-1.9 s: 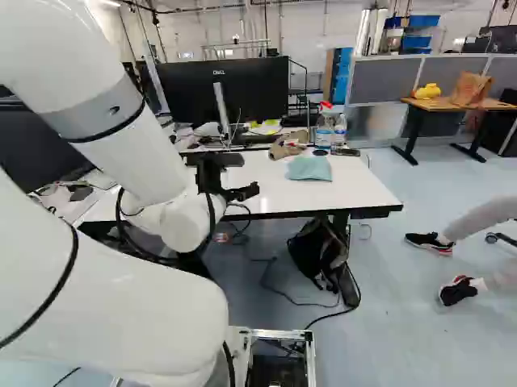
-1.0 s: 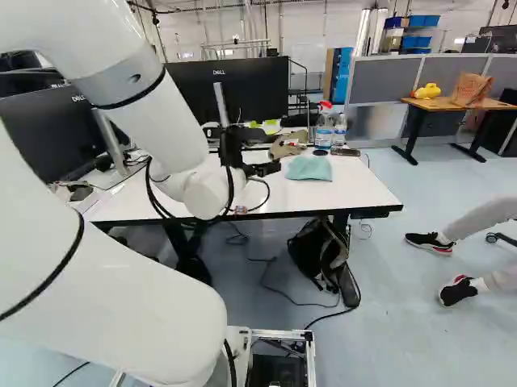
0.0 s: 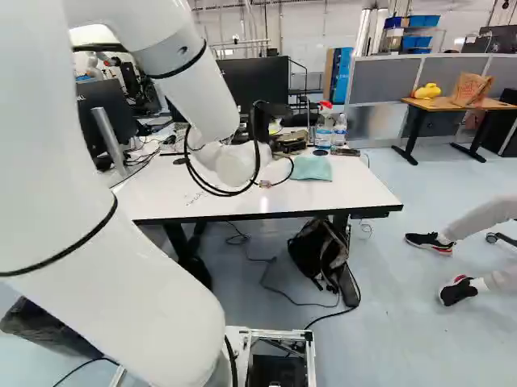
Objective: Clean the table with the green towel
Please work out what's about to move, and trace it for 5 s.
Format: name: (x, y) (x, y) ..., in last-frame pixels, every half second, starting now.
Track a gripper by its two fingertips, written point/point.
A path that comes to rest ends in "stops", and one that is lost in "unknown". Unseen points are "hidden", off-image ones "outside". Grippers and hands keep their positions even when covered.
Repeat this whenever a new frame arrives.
green towel: (309, 168) (309, 168) (309, 168) (309, 168) (309, 168) (309, 168) (309, 168) (308, 167) (308, 167) (307, 164) (306, 156)
robot's right gripper: (270, 138)/(304, 141) (282, 135)/(316, 138) (293, 138)/(326, 142) (303, 147)/(334, 154) (301, 155)/(329, 163) (296, 163)/(322, 172) (296, 167)/(320, 176) (306, 172)/(310, 173) (307, 166)/(310, 167) (307, 159)/(311, 160) (306, 151)/(309, 152)

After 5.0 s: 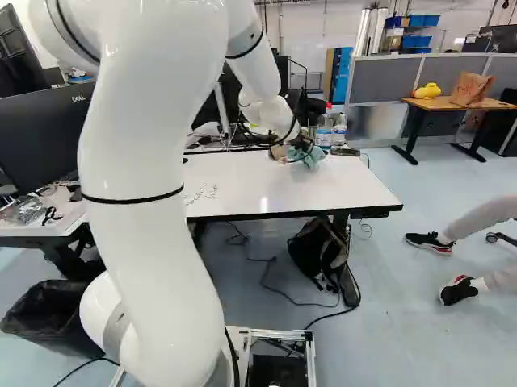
green towel: (306, 156) (292, 150) (281, 150) (270, 151) (258, 152) (246, 153) (234, 155) (222, 158) (214, 163) (212, 171) (211, 180)
robot's right gripper: (306, 151)/(309, 152) (295, 145)/(299, 146) (283, 146)/(287, 147) (271, 147)/(275, 147) (259, 148)/(263, 148) (247, 149)/(251, 150) (235, 150)/(239, 151) (222, 152)/(226, 153) (214, 159)/(218, 159) (213, 167)/(217, 167) (211, 175)/(215, 175)

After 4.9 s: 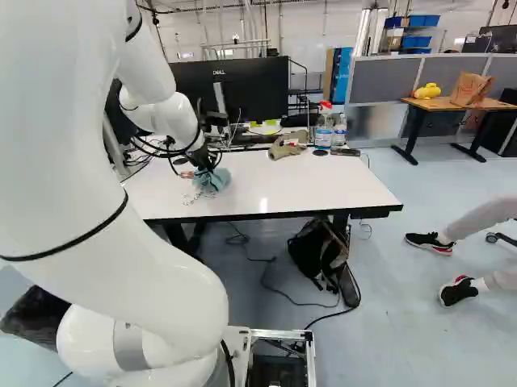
green towel: (212, 179) (209, 183) (207, 186) (207, 187) (209, 186) (216, 182) (217, 178) (211, 177) (201, 177) (192, 179) (188, 184)
robot's right gripper: (211, 173)/(215, 174) (208, 181)/(212, 182) (207, 186)/(210, 187) (208, 193)/(212, 194) (211, 192)/(215, 192) (220, 185)/(223, 186) (222, 179)/(225, 180) (212, 179)/(215, 180) (200, 180)/(204, 180) (190, 183)/(193, 183) (188, 189)/(192, 190)

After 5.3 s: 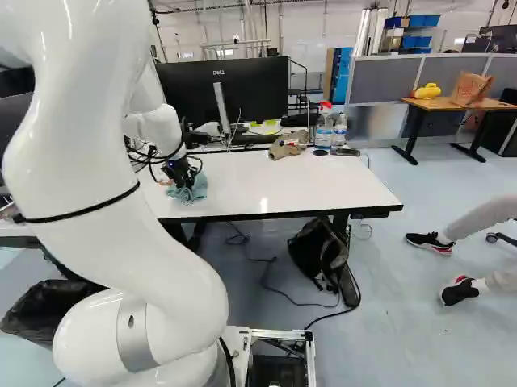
green towel: (188, 188) (193, 193) (203, 192) (211, 188) (217, 182) (214, 179) (204, 180) (195, 182) (185, 189) (180, 196) (185, 201)
robot's right gripper: (190, 193)/(194, 193) (196, 197)/(200, 198) (209, 197)/(212, 198) (218, 190)/(222, 191) (224, 184)/(227, 185) (217, 181)/(221, 182) (206, 184)/(209, 184) (195, 189)/(198, 190) (183, 196)/(188, 196) (181, 203)/(185, 204) (191, 206)/(195, 207)

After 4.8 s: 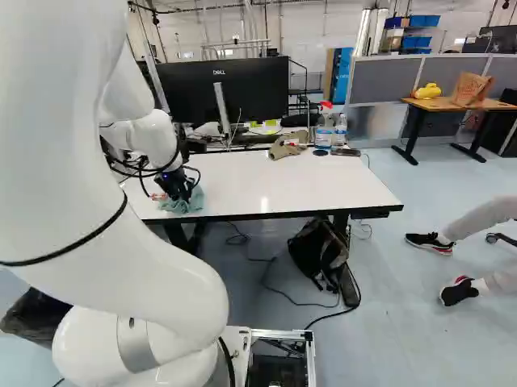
green towel: (182, 200) (189, 202) (198, 199) (207, 197) (218, 196) (218, 191) (211, 185) (200, 183) (193, 185) (185, 187) (184, 191)
robot's right gripper: (187, 205)/(191, 206) (193, 206)/(198, 207) (203, 197)/(208, 198) (217, 193)/(221, 194) (228, 192)/(232, 194) (227, 189)/(231, 190) (215, 177)/(219, 179) (202, 176)/(206, 177) (189, 176)/(193, 177) (187, 179)/(191, 180) (189, 187)/(193, 188)

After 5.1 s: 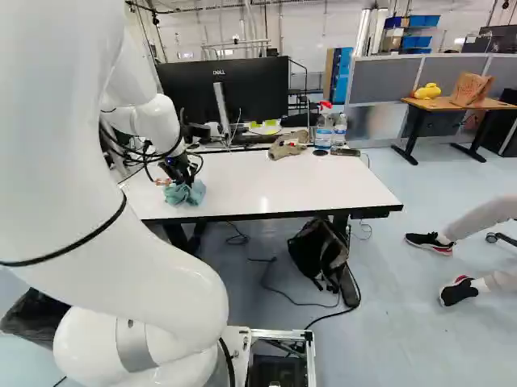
green towel: (184, 192) (185, 193) (185, 194) (192, 192) (204, 188) (213, 182) (215, 178) (209, 178) (202, 182) (196, 189) (198, 193)
robot's right gripper: (190, 189)/(194, 189) (192, 196)/(196, 196) (191, 198)/(195, 198) (201, 195)/(205, 195) (213, 189)/(217, 190) (223, 183)/(227, 184) (221, 178)/(224, 179) (211, 181)/(214, 182) (203, 188)/(206, 189) (196, 195)/(200, 196) (197, 200)/(202, 201)

